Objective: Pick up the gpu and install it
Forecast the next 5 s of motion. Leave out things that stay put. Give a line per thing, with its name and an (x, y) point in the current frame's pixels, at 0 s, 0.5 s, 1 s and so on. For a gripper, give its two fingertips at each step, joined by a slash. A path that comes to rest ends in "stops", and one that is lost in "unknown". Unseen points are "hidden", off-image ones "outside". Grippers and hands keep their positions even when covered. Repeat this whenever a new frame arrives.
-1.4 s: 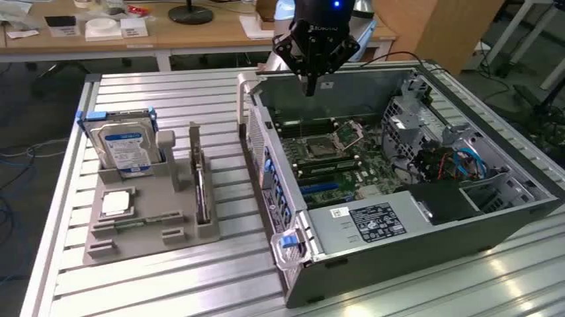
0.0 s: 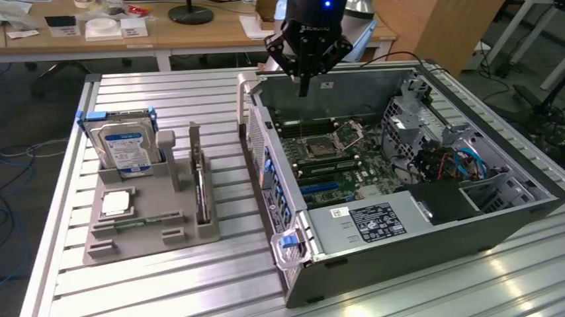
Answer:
gripper: (301, 93)/(301, 94) (297, 94)/(296, 94) (291, 94)/(291, 94) (284, 95)/(284, 95) (280, 96)/(279, 96) (277, 96)/(276, 96) (274, 96)/(273, 96) (271, 97)/(271, 97) (268, 97)/(268, 97) (265, 97)/(265, 97) (262, 98)/(261, 98)

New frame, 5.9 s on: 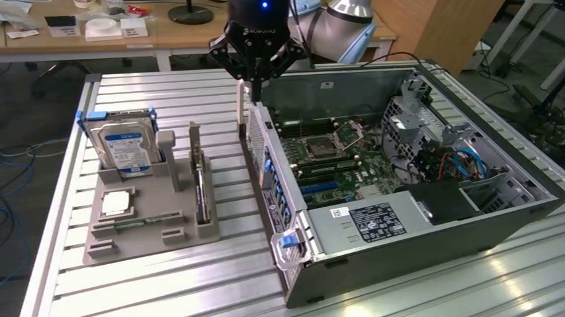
gripper: (255, 99)/(255, 99) (252, 99)/(251, 99) (244, 100)/(243, 100) (239, 101)/(239, 101) (234, 101)/(234, 101) (229, 102)/(228, 102) (223, 103)/(223, 103) (218, 103)/(217, 103) (213, 104)/(212, 104) (208, 105)/(208, 105) (203, 108)/(202, 108)

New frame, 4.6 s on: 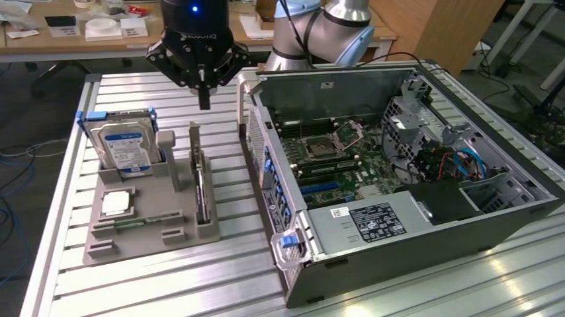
gripper: (207, 106)/(207, 106) (202, 108)/(202, 108) (197, 109)/(197, 109) (189, 110)/(188, 110) (179, 112)/(179, 112) (176, 114)/(176, 114) (176, 116)/(176, 116) (177, 117)/(176, 117) stops

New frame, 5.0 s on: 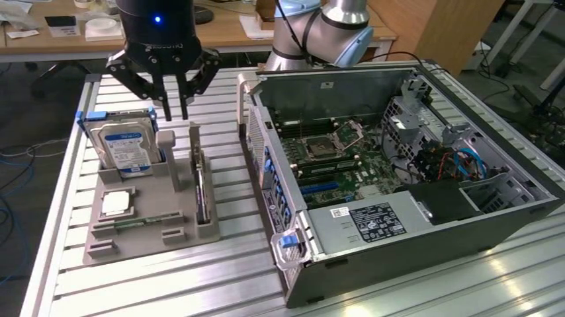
gripper: (181, 117)/(172, 118) (188, 116)/(165, 118) (194, 114)/(158, 117) (198, 115)/(158, 119) (198, 117)/(158, 121) (198, 120)/(159, 124) (199, 121)/(159, 125) (199, 122)/(159, 126) (199, 124)/(160, 128) stops

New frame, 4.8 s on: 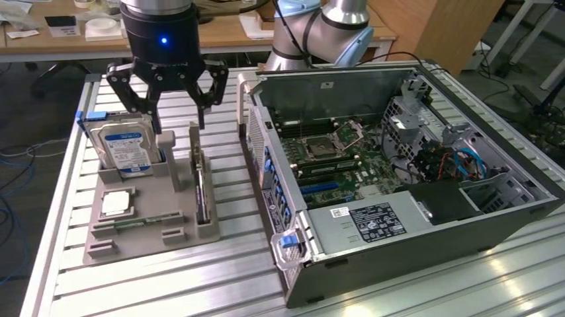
gripper: (199, 126)/(160, 130) (199, 128)/(161, 132) (200, 130)/(161, 134) (200, 131)/(162, 135) (200, 132)/(162, 137) (200, 134)/(162, 138) (200, 135)/(163, 139) (201, 137)/(163, 141) (202, 140)/(164, 145) stops

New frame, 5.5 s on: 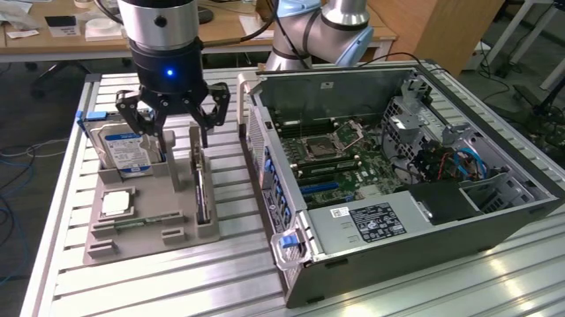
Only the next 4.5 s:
gripper: (203, 145)/(165, 150) (203, 148)/(166, 153) (204, 151)/(167, 156) (205, 154)/(169, 159) (206, 156)/(171, 161) (207, 157)/(172, 163) (208, 159)/(173, 165) (209, 161)/(174, 166) (210, 164)/(176, 170) (211, 168)/(177, 173)

